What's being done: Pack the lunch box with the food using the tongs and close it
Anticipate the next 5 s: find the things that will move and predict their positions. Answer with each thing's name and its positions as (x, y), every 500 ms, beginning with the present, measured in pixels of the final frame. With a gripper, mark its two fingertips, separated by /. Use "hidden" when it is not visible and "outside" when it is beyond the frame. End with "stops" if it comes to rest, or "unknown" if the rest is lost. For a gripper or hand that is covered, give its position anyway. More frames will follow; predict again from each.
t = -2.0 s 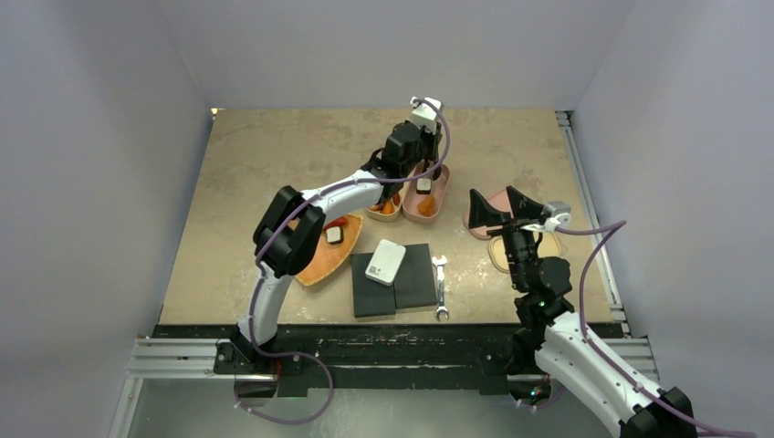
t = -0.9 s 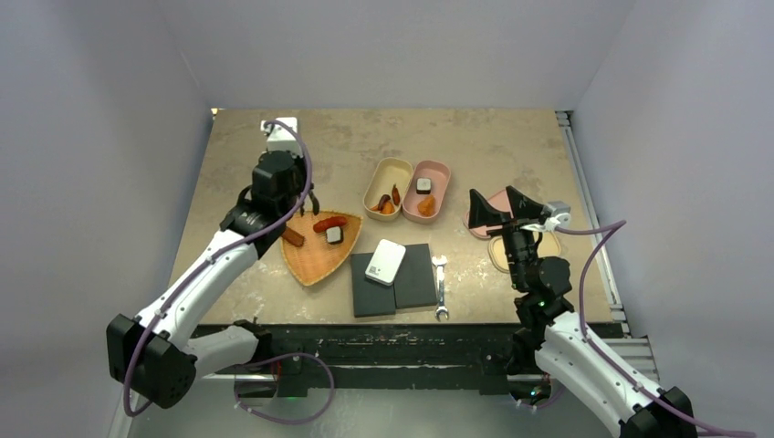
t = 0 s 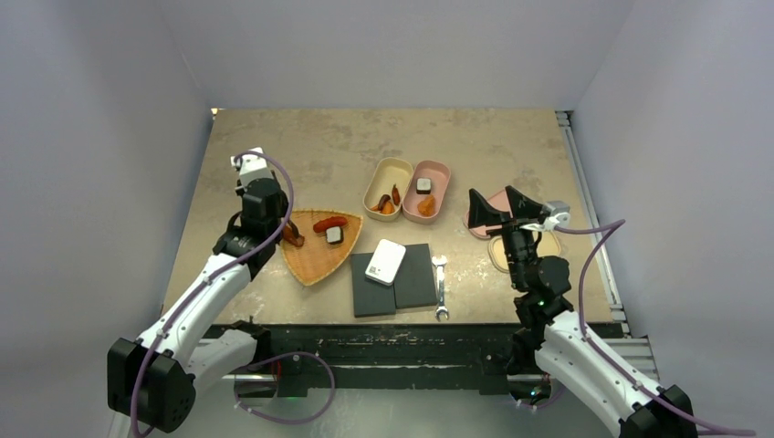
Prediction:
black-tipped metal tongs: (276, 208) (276, 207) (274, 207) (273, 208) (273, 209) (276, 213) (289, 211) (296, 209) (304, 210) (301, 215) (297, 217)
brown meat piece: (293, 237) (293, 237) (293, 237) (296, 239) (299, 240) (301, 240) (308, 242) (311, 243) (317, 245) (314, 255) (313, 258)
robot's left gripper: (263, 192)/(273, 189) (264, 190)/(274, 186) (260, 188)/(268, 186) (261, 188)/(269, 185) (265, 192)/(273, 189) (267, 197)/(276, 193) (277, 190)/(286, 187) (284, 187)/(294, 184) (299, 185)/(308, 183) (292, 196)/(299, 194) (286, 195)/(293, 193)

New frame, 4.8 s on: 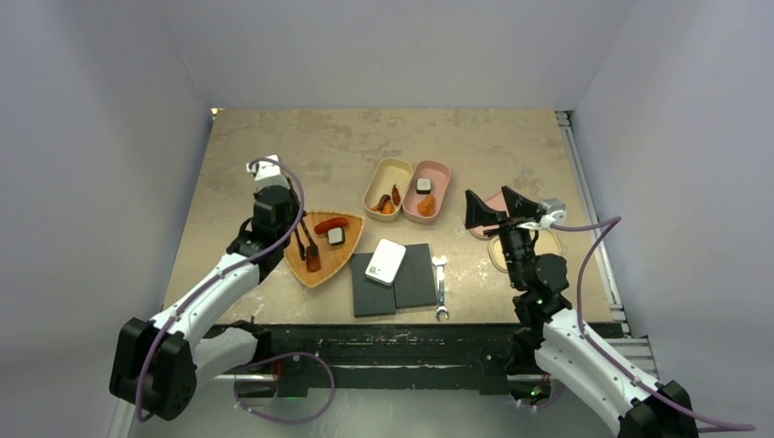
black-tipped metal tongs: (296, 217) (299, 217) (302, 223) (299, 226) (300, 212) (355, 181) (397, 162) (417, 157) (420, 161) (411, 155) (356, 187)
brown meat piece: (313, 258) (313, 258) (313, 258) (309, 260) (309, 247) (359, 218) (394, 199) (410, 192) (412, 202) stops
robot's left gripper: (287, 195)/(295, 194) (288, 196)/(296, 194) (294, 201)/(304, 199) (296, 201)/(299, 201) (292, 188)/(296, 188) (355, 152)/(359, 152) (410, 135)/(414, 135) (424, 136)/(427, 137) (422, 136)/(430, 139) (415, 134)/(422, 136) (345, 154)/(353, 154)

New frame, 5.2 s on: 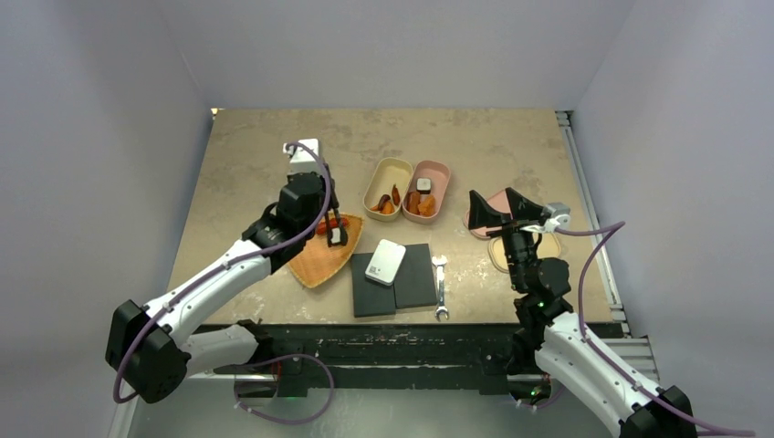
black-tipped metal tongs: (329, 203) (327, 207) (326, 209) (322, 211) (323, 203) (373, 175) (421, 159) (426, 163) (416, 162) (387, 157) (351, 162)
black and white sushi roll: (336, 236) (335, 236) (334, 237) (333, 239) (335, 232) (379, 206) (422, 190) stops
robot's left gripper: (324, 180)/(332, 180) (314, 186)/(325, 185) (317, 187)/(326, 186) (315, 190)/(323, 189) (312, 187)/(320, 186) (373, 144)/(381, 144) (428, 140)/(434, 142) (430, 141)/(437, 143) (428, 139)/(437, 142) (410, 116)/(419, 118) (338, 146)/(347, 148)

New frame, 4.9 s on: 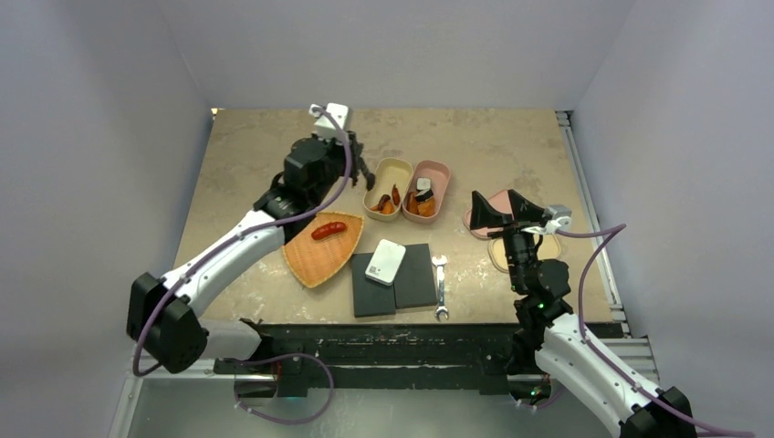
black-tipped metal tongs: (354, 156) (337, 184) (328, 199) (326, 203) (320, 206) (310, 209) (303, 211) (300, 206) (297, 201) (299, 203) (301, 207)
red sausage: (328, 230) (328, 230) (326, 231) (322, 233) (319, 236) (315, 237) stops
robot's left gripper: (353, 142)/(362, 144) (327, 168)/(334, 173) (335, 185)/(342, 191) (333, 188)/(340, 194) (317, 187)/(326, 191) (306, 195)/(316, 198) (300, 198)/(310, 200) (298, 199)/(305, 199) (296, 189)/(303, 190) (298, 197)/(305, 197) (297, 199)/(308, 201)

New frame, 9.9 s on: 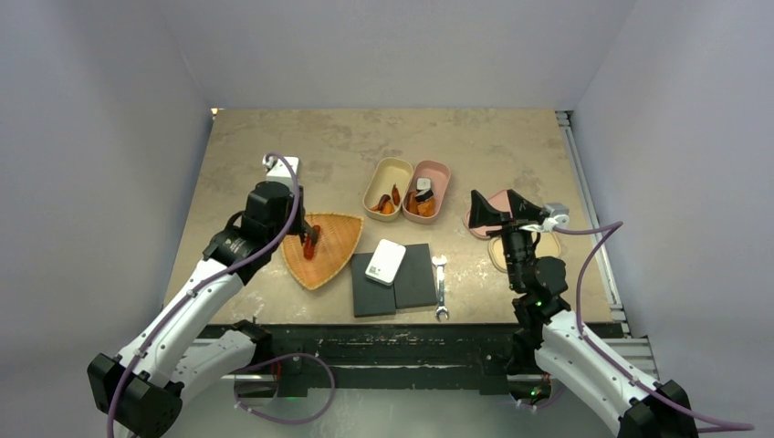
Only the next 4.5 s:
black-tipped metal tongs: (298, 209) (303, 212) (303, 214) (300, 211) (302, 211) (318, 217) (324, 222) (327, 217) (340, 210) (340, 209)
robot's left gripper: (296, 210)/(304, 210) (299, 211)/(310, 213) (301, 212)/(308, 213) (300, 208)/(307, 209) (296, 198)/(304, 199) (316, 195)/(323, 197) (328, 211)/(335, 212) (331, 206)/(339, 208) (322, 210)/(348, 217) (326, 204)/(349, 209)
robot's right gripper: (475, 189)/(508, 189) (475, 189)/(508, 189) (475, 189)/(508, 189) (474, 189)/(508, 189) (449, 194)/(482, 183) (376, 217)/(399, 186) (324, 241)/(342, 207) (331, 234)/(334, 228) (338, 226)/(343, 220) (336, 226)/(342, 220)

